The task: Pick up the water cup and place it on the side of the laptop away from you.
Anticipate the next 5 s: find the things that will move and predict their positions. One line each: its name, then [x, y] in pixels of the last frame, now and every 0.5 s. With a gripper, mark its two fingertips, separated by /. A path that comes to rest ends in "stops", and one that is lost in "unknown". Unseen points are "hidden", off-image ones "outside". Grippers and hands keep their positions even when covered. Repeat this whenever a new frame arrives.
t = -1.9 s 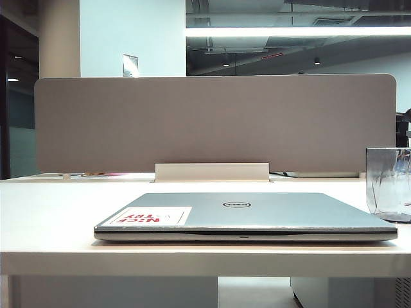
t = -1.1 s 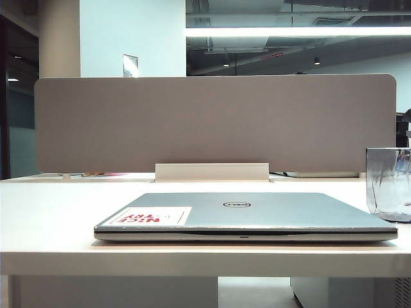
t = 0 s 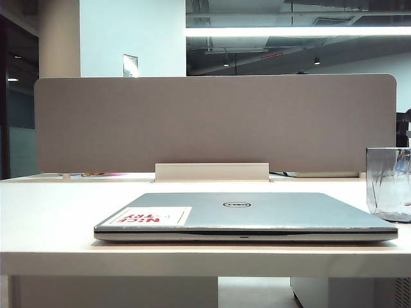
clear cup with handle: [398, 185] [398, 185] [398, 185] [398, 185] [398, 185] [398, 185] [398, 185] [397, 185] [396, 184] [393, 182] [369, 152]
robot's right gripper: outside outside outside outside outside outside outside outside outside outside [401, 139]/[404, 139]

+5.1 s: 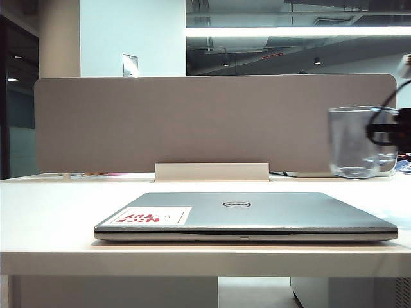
clear cup with handle: [361, 142] [295, 116] [271, 112] [249, 135] [241, 148] [231, 154] [231, 161] [231, 167] [232, 171] stops
robot's right gripper: [387, 136]/[390, 136] [316, 114]/[318, 114] [289, 114]/[291, 114] [266, 137]/[268, 138] [264, 143]/[266, 143] [252, 154]/[253, 154] [249, 154]/[251, 154] [250, 166]/[252, 166] [248, 167]/[255, 167] [248, 161]/[256, 161] [250, 163]/[259, 162]

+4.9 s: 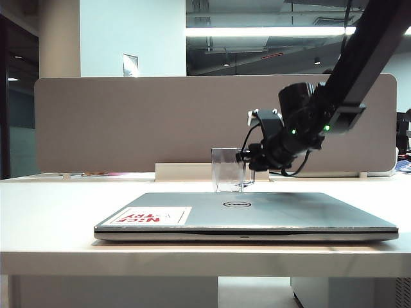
robot's right gripper: [250, 166]/[258, 166] [255, 161]/[263, 160] [262, 160]/[270, 159] [282, 124]/[283, 124] [332, 84]/[333, 83] [394, 65]/[396, 64] outside outside outside outside outside

